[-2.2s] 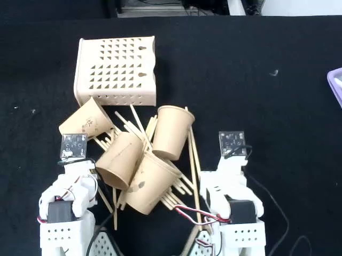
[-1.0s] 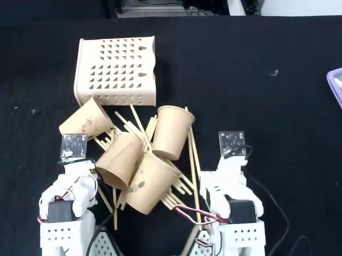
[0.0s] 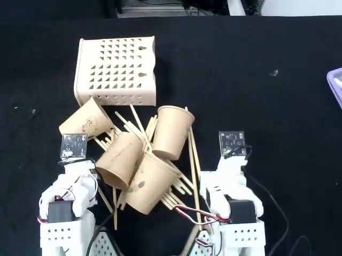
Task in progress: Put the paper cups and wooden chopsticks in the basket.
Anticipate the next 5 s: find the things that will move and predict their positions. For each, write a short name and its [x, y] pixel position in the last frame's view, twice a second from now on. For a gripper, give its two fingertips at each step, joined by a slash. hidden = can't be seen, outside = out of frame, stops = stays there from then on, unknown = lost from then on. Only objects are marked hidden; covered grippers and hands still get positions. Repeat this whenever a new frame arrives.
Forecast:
left gripper: [80, 172]/[92, 171] [80, 172]/[92, 171] [80, 172]/[92, 171] [80, 172]/[92, 171] [80, 172]/[92, 171] [66, 166]/[75, 162] [29, 151]/[34, 139] [6, 122]/[22, 110] [38, 77]/[68, 72] [53, 71]/[77, 66] [54, 73]/[73, 67]
right gripper: [214, 173]/[232, 172] [214, 173]/[232, 172] [214, 173]/[232, 172] [214, 173]/[232, 172] [214, 173]/[232, 172] [217, 161]/[237, 159] [225, 132]/[248, 128] [243, 112]/[271, 106] [234, 74]/[264, 66] [197, 84]/[222, 78] [173, 100]/[195, 95]

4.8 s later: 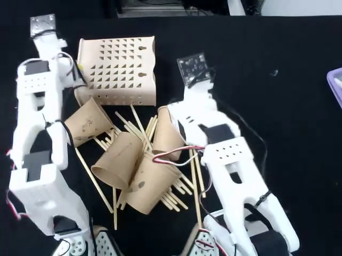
beige perforated basket: [116, 71] [103, 64] [90, 56] [112, 65] [116, 66] [114, 66] [94, 61] [49, 51] stops
left gripper: [60, 72]/[80, 66] [44, 75]/[62, 69] [29, 78]/[44, 72] [16, 88]/[30, 83] [50, 65]/[66, 60] [66, 62]/[81, 58] [55, 69]/[68, 66] [33, 85]/[45, 82] [15, 63]/[22, 56] [6, 46]/[12, 35] [34, 50]/[45, 38]

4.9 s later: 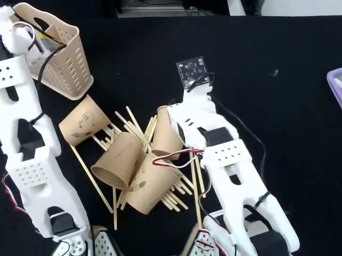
beige perforated basket: [49, 51] [47, 55] [92, 67] [132, 74] [151, 71] [153, 73] [159, 73] [165, 68] [169, 61] [165, 63] [155, 65]
brown paper cup: [173, 132] [173, 132] [173, 132] [174, 132] [178, 134] stops
brown paper cup: [151, 183] [151, 183] [154, 186] [168, 198] [178, 211] [176, 207] stops
brown paper cup: [118, 161] [118, 161] [119, 168] [121, 183] stops
brown paper cup: [84, 121] [84, 121] [93, 136] [95, 147] [95, 146] stops
wooden chopstick: [148, 143] [148, 143] [148, 144] [152, 147] [160, 149] [158, 149] [162, 147] [165, 146] stops
left gripper: [32, 49]/[45, 35] [41, 55]/[45, 51] [80, 54]/[85, 53] [116, 61]/[122, 61] [134, 62]/[140, 63] [136, 64]/[142, 65] [143, 66]/[149, 67] [139, 60]/[150, 61] [124, 50]/[139, 49] [119, 51]/[130, 49] [114, 53]/[124, 51]
right gripper: [173, 100]/[195, 96] [173, 100]/[195, 96] [173, 100]/[195, 96] [208, 72]/[234, 72] [210, 42]/[236, 42] [193, 42]/[218, 41] [192, 48]/[210, 46] [194, 52]/[206, 50] [200, 52]/[209, 52] [196, 53]/[205, 52] [186, 56]/[194, 55]

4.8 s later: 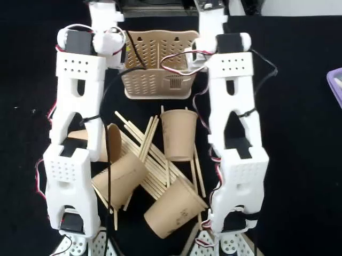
beige perforated basket: [159, 65] [150, 67] [137, 72] [132, 75] [132, 71] [131, 68] stops
brown paper cup: [179, 134] [179, 134] [179, 134] [179, 134] [179, 134] [179, 134] [179, 134] [177, 139] [173, 150] [169, 161] [173, 163]
brown paper cup: [176, 207] [176, 207] [176, 207] [176, 207] [176, 207] [176, 207] [176, 207] [175, 210] [174, 216] [173, 223] [173, 223]
wooden chopstick: [165, 146] [165, 146] [165, 146] [165, 146] [165, 146] [165, 146] [165, 146] [163, 148] [158, 151] [153, 155] [152, 155]
left gripper: [119, 51]/[129, 49] [108, 55]/[117, 53] [95, 62]/[102, 60] [79, 63]/[91, 60] [70, 51]/[86, 47] [53, 58]/[70, 52] [40, 102]/[57, 96] [48, 137]/[64, 130] [49, 141]/[65, 134] [51, 145]/[66, 138] [51, 145]/[66, 138]
right gripper: [190, 54]/[198, 53] [180, 59]/[188, 57] [167, 65]/[176, 63] [163, 67]/[173, 65] [165, 54]/[183, 50] [172, 50]/[195, 45] [181, 89]/[204, 82] [182, 135]/[202, 126] [179, 139]/[197, 130] [176, 143]/[192, 134] [177, 153]/[193, 144]

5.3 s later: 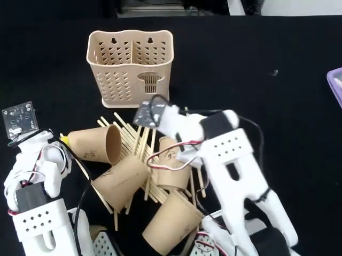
brown paper cup: [175, 163] [175, 163] [172, 177] [187, 168] [205, 146] [224, 122] hidden hidden [247, 59] [186, 27] [159, 34]
brown paper cup: [173, 223] [173, 223] [177, 233] stops
right gripper: [177, 158]/[192, 148] [177, 157]/[191, 146] [182, 165]/[191, 158] [199, 154]/[206, 149] [215, 143]/[221, 138] [230, 132]/[236, 127] [220, 131]/[227, 126] [212, 127]/[219, 122] [231, 83]/[238, 79] [177, 43]/[183, 38] [152, 46]/[158, 41]

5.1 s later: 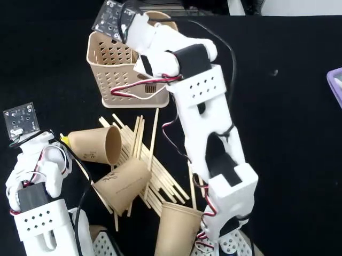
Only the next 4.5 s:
brown paper cup: [156, 37] [151, 53] [150, 57] stops
brown paper cup: [178, 231] [178, 231] [178, 231] [178, 231] [176, 232] [174, 234] [173, 234] [186, 222] [208, 203] [230, 183]
left gripper: [52, 145]/[67, 138] [52, 145]/[67, 138] [52, 145]/[67, 138] [52, 145]/[67, 138] [52, 145]/[67, 138] [43, 144]/[57, 136] [37, 143]/[51, 135] stops
right gripper: [150, 49]/[156, 44] [146, 51]/[161, 41] [159, 71]/[176, 58] [178, 154]/[193, 141] [179, 203]/[191, 189] [176, 218]/[184, 207] [177, 220]/[182, 212] [191, 206]/[196, 200] [214, 185]/[219, 179] [237, 163]/[242, 158]

